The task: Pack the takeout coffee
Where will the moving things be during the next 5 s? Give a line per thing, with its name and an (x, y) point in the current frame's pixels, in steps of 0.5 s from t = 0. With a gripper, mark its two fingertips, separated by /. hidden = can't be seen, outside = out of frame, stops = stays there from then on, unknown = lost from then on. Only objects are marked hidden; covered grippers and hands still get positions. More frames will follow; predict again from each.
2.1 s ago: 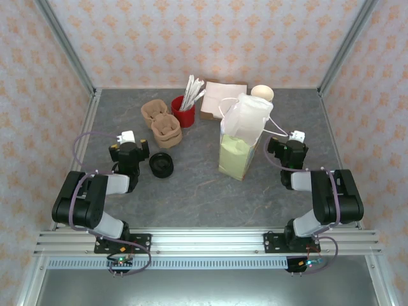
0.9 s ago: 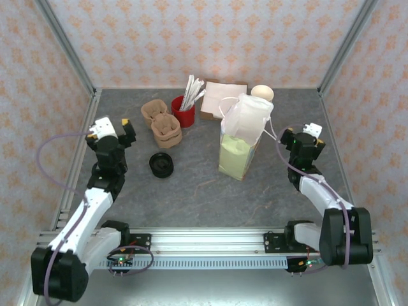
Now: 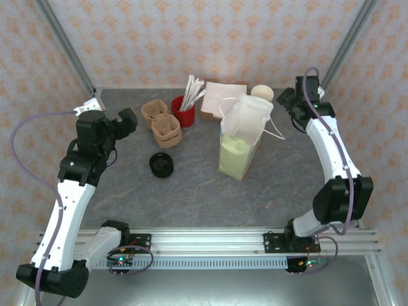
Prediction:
green paper cup: (260, 99) (260, 99) (260, 99) (260, 99) (260, 98) (260, 95) (265, 82) (294, 97) (287, 150) (253, 188) (222, 190)
robot's left gripper: (103, 124)/(127, 112) (106, 128)/(130, 117) (106, 128)/(130, 117) (105, 131)/(129, 120) (105, 132)/(129, 121) (104, 132)/(129, 121) (104, 131)/(128, 120) (104, 129)/(129, 118) (113, 139)/(137, 130) (121, 149)/(144, 139) (131, 162)/(151, 154)
robot's right gripper: (285, 99)/(300, 113) (270, 91)/(281, 100) (270, 94)/(277, 100) (271, 94)/(274, 97) (271, 95)/(274, 98) (271, 94)/(271, 95) (278, 83)/(278, 83) (311, 85)/(311, 85) (310, 159)/(310, 159) (267, 187)/(267, 187) (234, 192)/(234, 192)

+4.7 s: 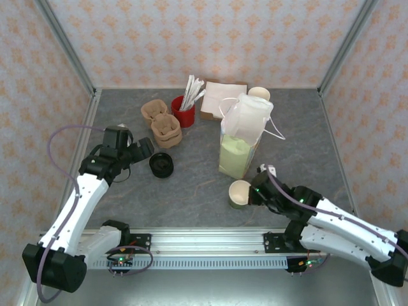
green paper cup: (240, 194) (209, 187) (192, 180) (192, 174) (193, 171) stops
black cup lid: (161, 164) (161, 164) (161, 164) (161, 164) (161, 164) (163, 163) (162, 158) (164, 154) (167, 151) (173, 152) (173, 151)
robot's left gripper: (126, 154)/(147, 145) (134, 165)/(153, 158) (139, 169)/(155, 163) (145, 170)/(156, 166) (150, 167)/(156, 165) (152, 166)/(155, 165) (152, 162)/(154, 161) (150, 151)/(152, 150) (157, 154)/(159, 153) (162, 154)/(165, 154) (163, 152)/(165, 152)
robot's right gripper: (252, 190)/(252, 190) (220, 188)/(220, 188) (200, 172)/(200, 172) (204, 167)/(204, 167) (205, 165)/(205, 165) (201, 165)/(207, 166) (196, 159)/(203, 160) (186, 149)/(195, 151) (180, 144)/(190, 145) (181, 145)/(189, 146) (183, 146)/(187, 147)

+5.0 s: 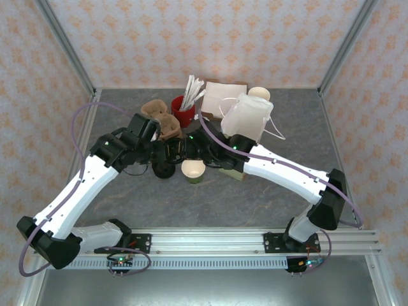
black cup lid: (173, 151) (178, 148) (194, 151) (202, 159) (201, 162) (201, 164) (202, 165) (205, 168) (207, 159) (198, 159) (192, 159)
robot's left gripper: (163, 152)/(165, 152) (156, 146)/(170, 145) (172, 143)/(181, 151) (185, 153)/(188, 168) (189, 162)/(189, 178) (193, 163)/(193, 173) (193, 165)/(193, 171) (196, 165)/(196, 168) (198, 160)/(198, 161) (188, 158)/(188, 158) (184, 157)/(184, 157)
robot's right gripper: (183, 146)/(187, 147) (189, 145)/(189, 145) (205, 150)/(205, 150) (213, 157)/(213, 157) (212, 159)/(212, 159) (211, 162)/(211, 162) (212, 163)/(212, 163) (212, 161)/(217, 163) (226, 150)/(235, 152) (217, 163)/(224, 165) (204, 161)/(210, 164)

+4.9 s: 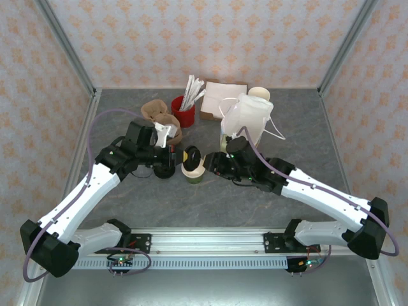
black cup lid: (192, 158) (191, 161) (191, 163) (194, 165) (195, 166) stops
green and white paper bag: (243, 136) (243, 135) (244, 133) (246, 131) (247, 130) stops
robot's left gripper: (185, 156)/(185, 156) (183, 160)/(183, 160) (184, 161)/(185, 161) (183, 164)/(185, 163) (183, 167)/(186, 165) (183, 167)/(187, 165) (187, 170)/(191, 168) (186, 166)/(193, 162) stops

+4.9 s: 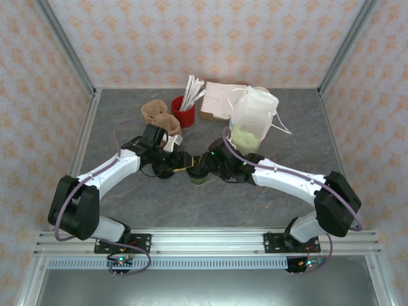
robot's left gripper: (186, 167)/(193, 165) (188, 167)/(194, 165) (188, 167)/(194, 165) (188, 168)/(194, 166) (189, 169)/(194, 167) (191, 171)/(197, 170) (192, 171)/(199, 171) (191, 173)/(200, 173) (188, 166)/(199, 165) (181, 163)/(192, 162) (154, 146)/(168, 141)

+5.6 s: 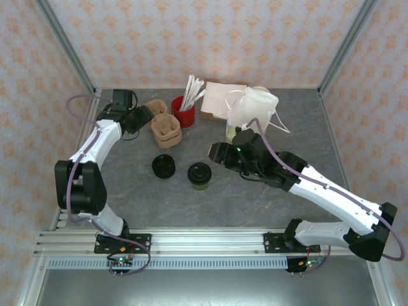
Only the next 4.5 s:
brown pulp cup carrier: (161, 119) (161, 119) (161, 119) (161, 119) (162, 118) (163, 113) (164, 98) (171, 102) (179, 116) (180, 118)
robot's left gripper: (139, 124)/(149, 116) (142, 118)/(149, 112) (143, 116)/(150, 110) (143, 115)/(150, 110) (146, 113)/(151, 109) (150, 108)/(151, 107) (145, 84)/(146, 83) (160, 87)/(161, 86) (163, 100)/(164, 99) (163, 100)/(164, 99)
robot's right gripper: (212, 151)/(225, 156) (224, 149)/(237, 154) (226, 148)/(238, 153) (226, 149)/(238, 154) (227, 150)/(239, 155) (228, 149)/(240, 154) (229, 147)/(241, 152) (221, 133)/(231, 132) (200, 129)/(209, 126) (194, 136)/(201, 134)

